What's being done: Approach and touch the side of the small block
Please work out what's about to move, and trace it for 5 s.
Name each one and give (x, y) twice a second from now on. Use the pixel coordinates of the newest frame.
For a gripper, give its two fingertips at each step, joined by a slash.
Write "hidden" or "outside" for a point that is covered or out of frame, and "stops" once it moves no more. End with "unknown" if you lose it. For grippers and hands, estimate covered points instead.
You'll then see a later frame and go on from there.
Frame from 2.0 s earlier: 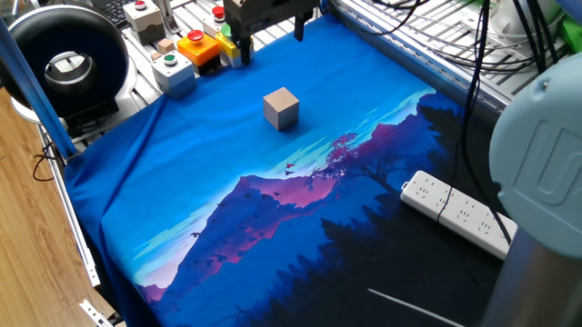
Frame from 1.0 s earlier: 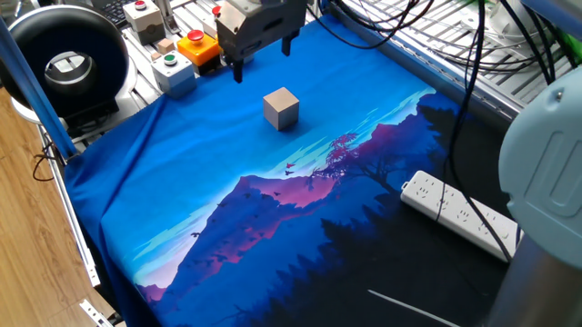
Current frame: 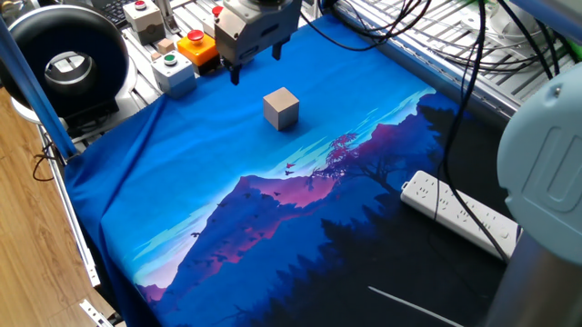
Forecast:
gripper: (238, 80)/(272, 60) (261, 69)/(264, 67) (248, 74)/(275, 59) (234, 79)/(275, 54) (233, 78)/(270, 55) (249, 70)/(266, 60) (251, 70)/(269, 60) (249, 71)/(266, 61) (246, 70)/(249, 68) stops

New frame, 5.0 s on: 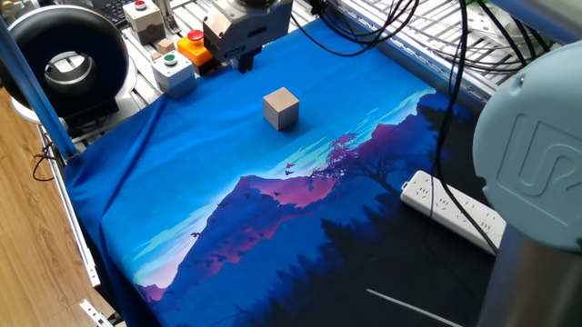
gripper: (243, 70)/(246, 69) (241, 76)/(244, 74) (240, 85)/(243, 83) (248, 90)/(251, 88) (250, 93)/(253, 92) (251, 95)/(253, 94) (248, 96)/(250, 95) (240, 95)/(243, 93) (240, 95)/(243, 94) (251, 94)/(254, 93) (247, 94)/(249, 92)

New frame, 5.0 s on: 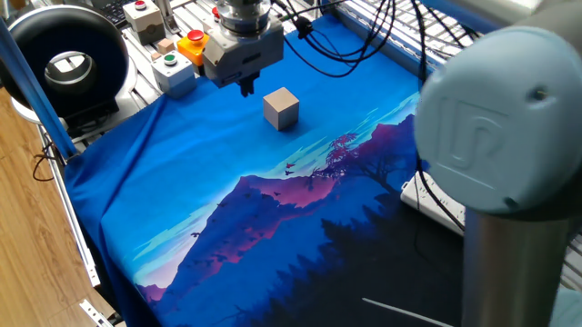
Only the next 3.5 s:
gripper: (246, 94)/(249, 92) (240, 96)/(243, 95) (244, 108)/(247, 106) (250, 113)/(253, 112) (256, 114)/(258, 113) (260, 114)/(262, 113) (265, 114)/(267, 113) (258, 113)/(260, 111)

